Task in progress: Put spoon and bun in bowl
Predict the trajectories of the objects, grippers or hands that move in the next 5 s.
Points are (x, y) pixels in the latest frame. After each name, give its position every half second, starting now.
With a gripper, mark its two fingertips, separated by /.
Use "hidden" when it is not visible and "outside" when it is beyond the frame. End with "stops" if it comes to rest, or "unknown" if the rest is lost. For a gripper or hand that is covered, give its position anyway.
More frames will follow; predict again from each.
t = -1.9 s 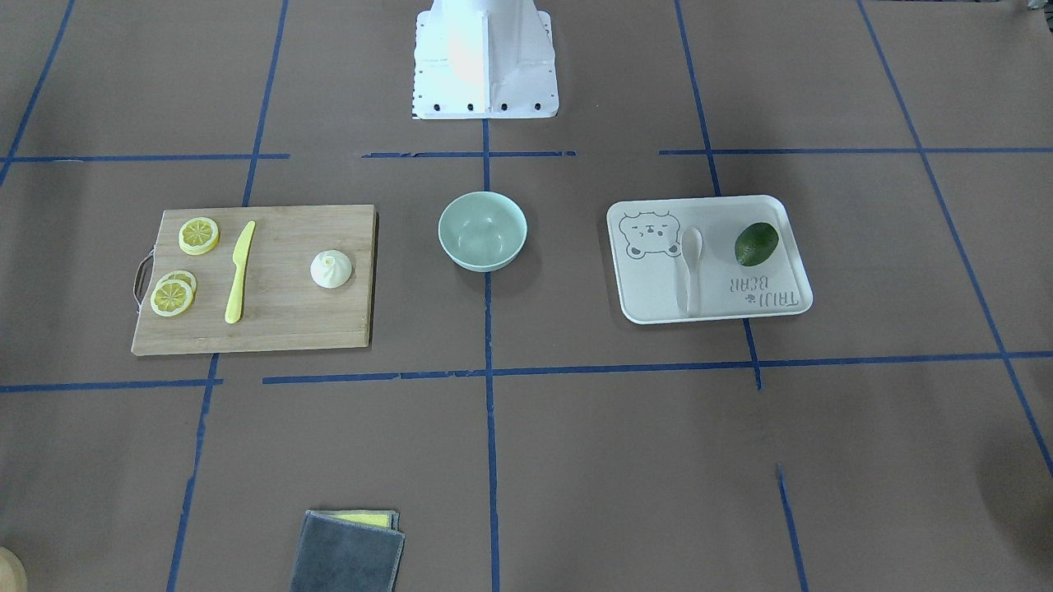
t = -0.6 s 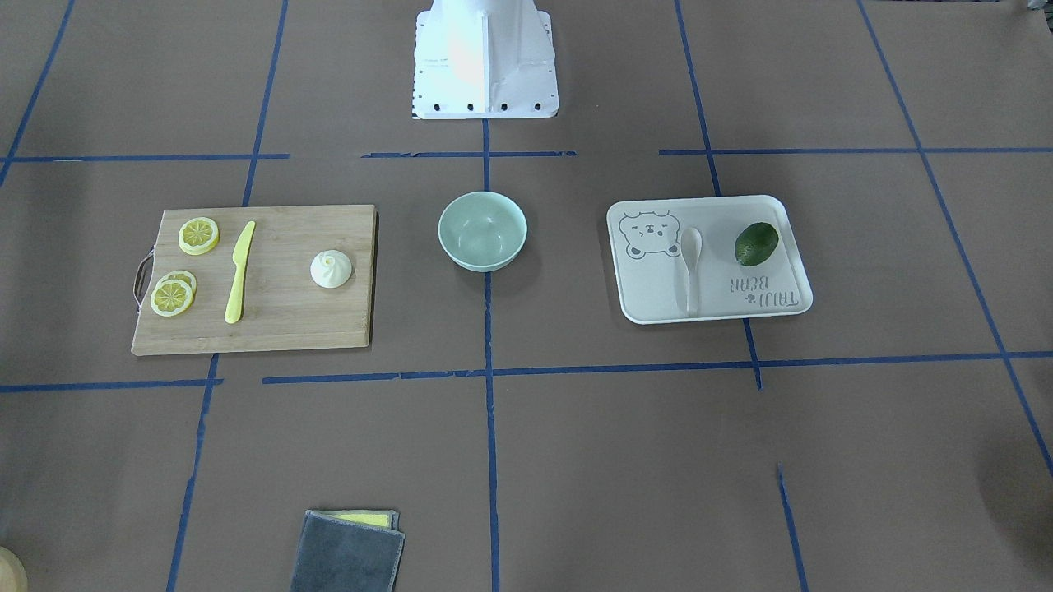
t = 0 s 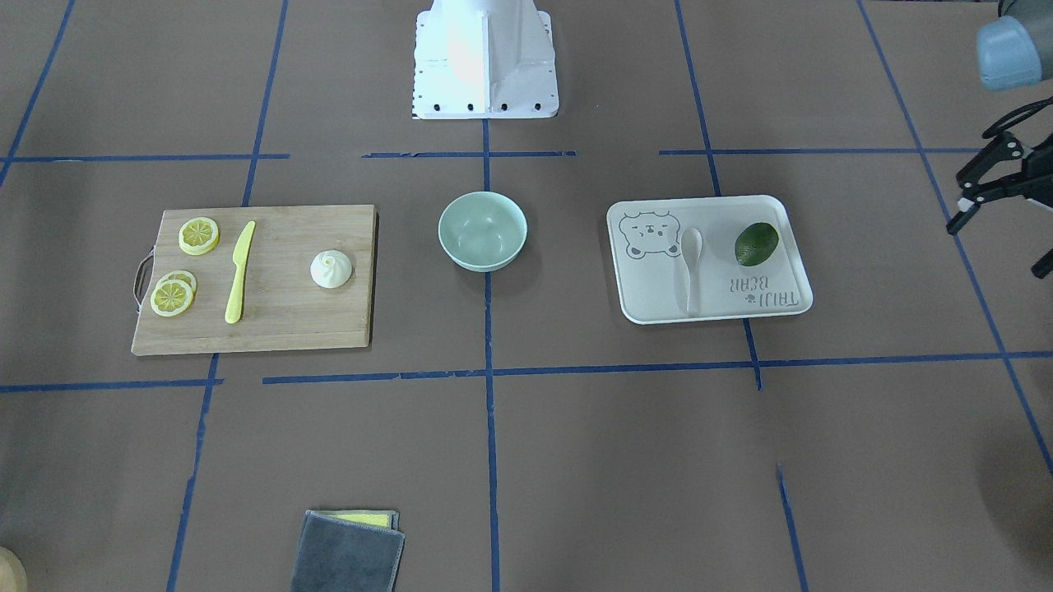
white spoon: (691, 266) (691, 266) (691, 266) (691, 266) (691, 266) (691, 266) (689, 265) (651, 259) (559, 250) (537, 249) (515, 249)
robot's left gripper: (1036, 273)/(955, 233) (855, 278)/(791, 252) (760, 285)/(713, 280) (721, 289)/(678, 286) (712, 285)/(670, 282) (705, 291)/(681, 290) (696, 291)/(686, 290) (665, 284)/(655, 285) (566, 263)/(556, 266) (506, 255)/(495, 259) (533, 246)/(495, 254)

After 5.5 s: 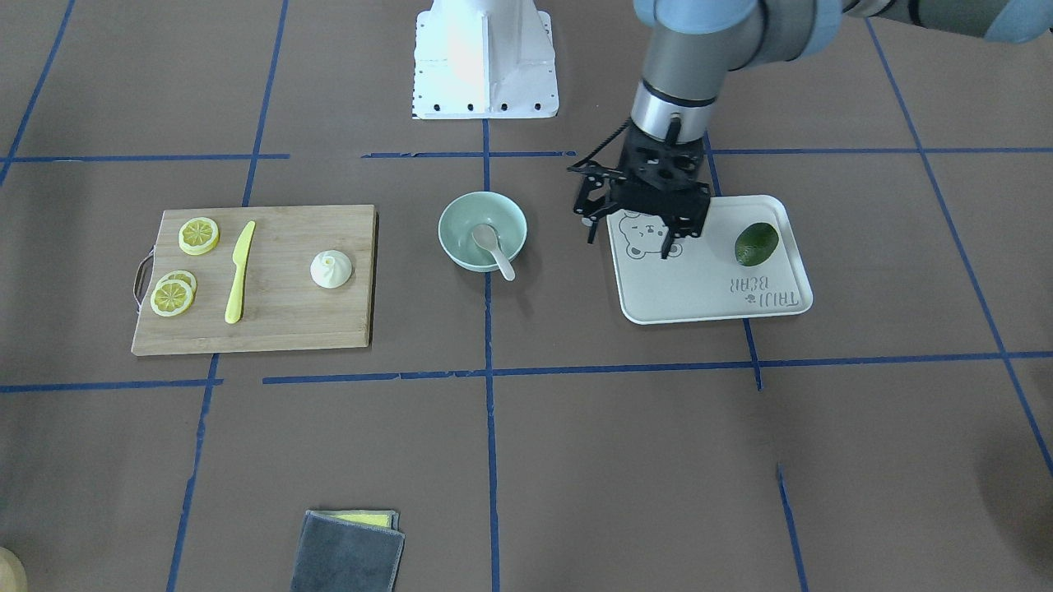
round white bun: (331, 268) (331, 268) (331, 268) (331, 268) (331, 268) (331, 268) (331, 268) (331, 268) (350, 263) (385, 253) (426, 244)
robot's left gripper: (661, 256)/(595, 242) (957, 300)/(875, 275) outside/(1028, 245) outside outside stops
robot's right gripper: outside outside outside outside (92, 211)/(14, 245) (269, 239)/(199, 261) (343, 266)/(289, 282) (353, 265)/(308, 279) (335, 269)/(321, 274) (401, 246)/(392, 249) (478, 214)/(471, 215)

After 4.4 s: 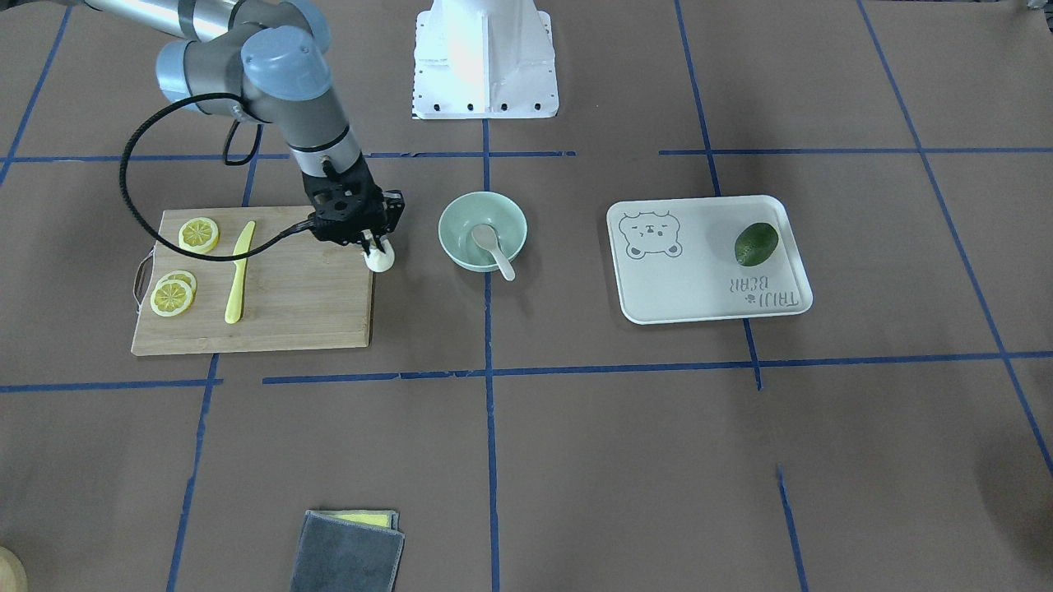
round white bun: (378, 255) (419, 245) (460, 236) (491, 229) stops
robot's right gripper: (380, 254)/(371, 257) (471, 216)/(464, 218) (502, 210)/(469, 218) (502, 209)/(444, 223) (382, 251)/(313, 273) (89, 295)/(1, 328) outside outside outside stops

